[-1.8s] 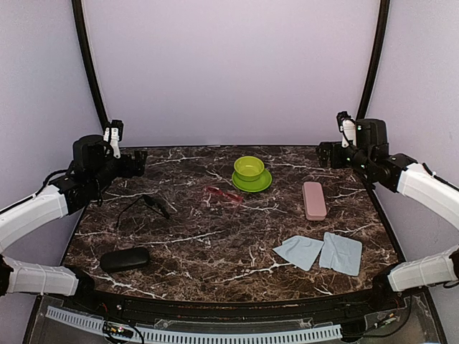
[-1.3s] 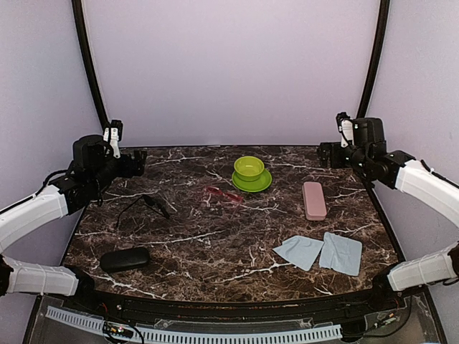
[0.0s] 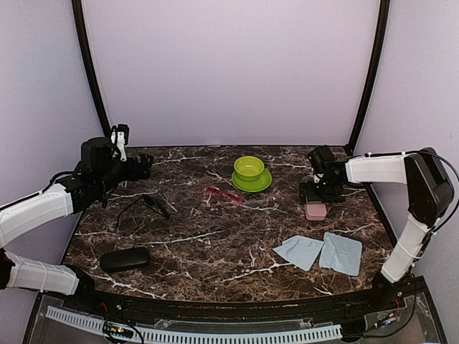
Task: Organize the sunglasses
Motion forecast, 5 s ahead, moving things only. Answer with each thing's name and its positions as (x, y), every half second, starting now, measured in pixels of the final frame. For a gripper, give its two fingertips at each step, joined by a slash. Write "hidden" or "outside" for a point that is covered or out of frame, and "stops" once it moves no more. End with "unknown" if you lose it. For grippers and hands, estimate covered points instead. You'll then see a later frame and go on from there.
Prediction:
pink glasses case: (314, 201) (303, 195) (292, 190) (281, 184) (266, 189) (250, 194) (234, 199) (232, 200) stops
robot's left gripper: (126, 157)/(153, 158) (127, 158)/(153, 158) (131, 159)/(157, 161) (178, 167)/(197, 181) (210, 184)/(219, 200) (219, 186)/(220, 202) (223, 188)/(220, 202) (225, 191)/(222, 202) (224, 192)/(222, 203) (225, 194)/(223, 204) (224, 195)/(222, 207)
robot's right gripper: (302, 199)/(328, 198) (303, 202)/(326, 202) (306, 203)/(324, 203) (278, 193)/(294, 188) (249, 198)/(256, 188) (242, 207)/(244, 196) (238, 209)/(239, 198) (237, 209)/(238, 198) (235, 209)/(237, 199) (229, 205)/(232, 195) (230, 204)/(231, 195)

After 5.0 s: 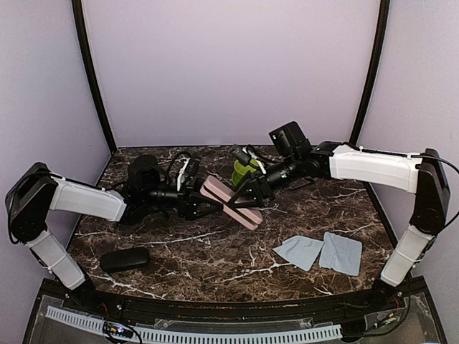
pink glasses case: (231, 203) (232, 203) (234, 203) (236, 202) (236, 212) (235, 207) (235, 206) (237, 209) (245, 212) (252, 214) (256, 220)
robot's left gripper: (224, 195)/(222, 207) (223, 195)/(220, 215) (224, 196)/(222, 218) (224, 196)/(223, 217) (225, 209)/(218, 233) (221, 201)/(220, 221) (222, 205)/(221, 223) (224, 209)/(222, 226) (224, 211)/(222, 227) (214, 205)/(216, 228) (186, 173)/(206, 188)
robot's right gripper: (230, 204)/(231, 195) (238, 197)/(232, 193) (241, 194)/(235, 192) (242, 191)/(237, 189) (258, 173)/(263, 174) (264, 162)/(273, 155) (244, 200)/(250, 188) (242, 198)/(245, 193) (243, 196)/(245, 193) (256, 189)/(258, 187) (264, 207)/(266, 204)

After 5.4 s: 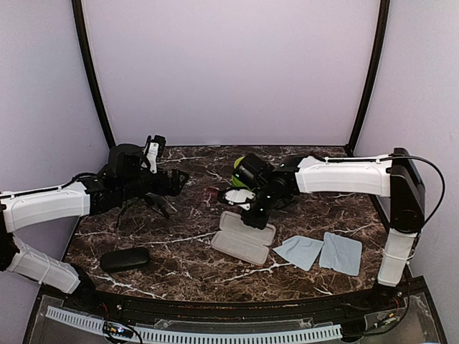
pink glasses case: (243, 238) (241, 241) (238, 244) (236, 248) stops
robot's left gripper: (163, 171)/(188, 176) (160, 171)/(185, 174) (160, 172)/(185, 175) (164, 174)/(188, 179) (178, 173)/(202, 181) (185, 175)/(208, 184) (187, 178)/(210, 186) (187, 179)/(210, 187) (197, 183)/(218, 194) (228, 205)/(241, 224) (229, 198)/(244, 216)
robot's right gripper: (246, 223)/(247, 220) (236, 234)/(238, 226) (231, 239)/(237, 221) (250, 220)/(263, 203) (284, 239)/(298, 232) (297, 256)/(308, 253) (301, 267)/(311, 263) (301, 268)/(303, 267) (288, 243)/(289, 243) (295, 245)/(303, 243) (295, 267)/(303, 264)

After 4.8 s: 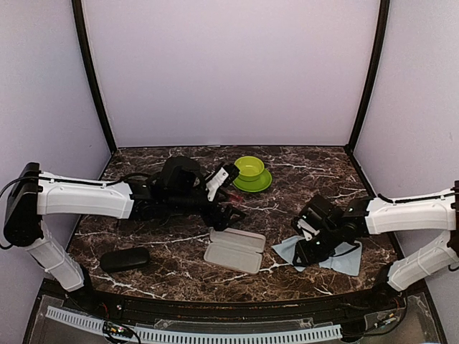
light blue cleaning cloth: (297, 252) (297, 252) (295, 254) (292, 248) (297, 245) (300, 243) (301, 242) (296, 246) (293, 249) stops
robot's left gripper: (229, 198)/(244, 216) (228, 198)/(243, 216) (227, 197)/(243, 216) (234, 201)/(246, 221) (262, 216)/(266, 241) (280, 232)/(283, 255) (290, 239)/(296, 259) (292, 231)/(298, 252) (297, 225)/(300, 242) (297, 231)/(299, 242) (295, 235)/(296, 243)
robot's right gripper: (294, 263)/(303, 260) (295, 268)/(302, 265) (298, 266)/(299, 266) (298, 252)/(299, 252) (305, 235)/(305, 235) (310, 228)/(310, 228) (311, 228)/(311, 228) (304, 232)/(304, 232) (299, 236)/(300, 236) stops

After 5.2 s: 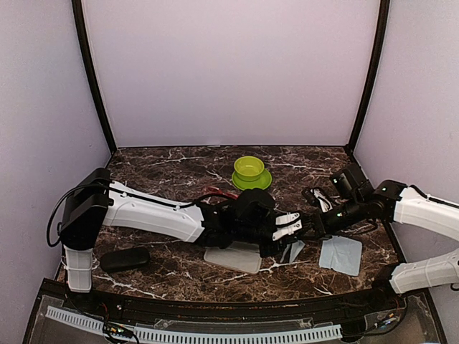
pink glasses case: (235, 249) (235, 249) (235, 249) (235, 249) (235, 249) (235, 249) (235, 249) (235, 249) (237, 246) (242, 234) (249, 224)
light blue cleaning cloth: (293, 249) (289, 233) (286, 217) (266, 197) (238, 203) (187, 215) (174, 232) (178, 228) (182, 225) (187, 226) (190, 227)
robot's left gripper: (295, 238)/(295, 241) (290, 243)/(290, 243) (288, 204)/(289, 204) (271, 179)/(272, 179) (235, 180)/(235, 180) (188, 191)/(188, 191) (172, 212)/(173, 212) (177, 207)/(178, 207) (181, 205)/(181, 205) (188, 207)/(188, 208) (190, 207)/(190, 208)
robot's right gripper: (298, 237)/(299, 237) (298, 230)/(307, 231) (304, 217)/(317, 218) (289, 214)/(303, 214) (247, 221)/(260, 218) (232, 224)/(245, 219) (240, 235)/(259, 223) (240, 239)/(248, 229) (245, 237)/(248, 232) (251, 226)/(253, 222) (258, 210)/(260, 206)

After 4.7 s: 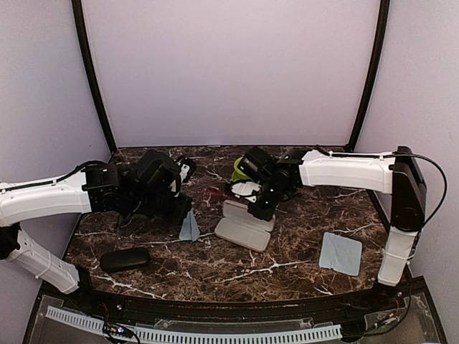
pink glasses case: (245, 226) (253, 223) (257, 220) stops
light blue cleaning cloth: (189, 226) (191, 227) (194, 229) (198, 231) (205, 246) (225, 260) (232, 263) stops
robot's left gripper: (189, 207)/(190, 207) (192, 208)/(192, 208) (196, 211)/(196, 211) (199, 211)/(200, 212) (216, 233)/(216, 233) (246, 263)/(255, 273) (212, 264)/(222, 273) (184, 228)/(197, 231) (169, 207)/(182, 208) (172, 209)/(185, 209) (174, 209)/(187, 210)
robot's right gripper: (255, 214)/(257, 210) (265, 210)/(266, 206) (266, 209)/(268, 203) (265, 211)/(269, 200) (268, 192)/(277, 177) (282, 198)/(295, 185) (266, 236)/(277, 228) (228, 267)/(241, 259) (205, 280)/(216, 271) (215, 283)/(225, 274) (219, 280)/(222, 276)

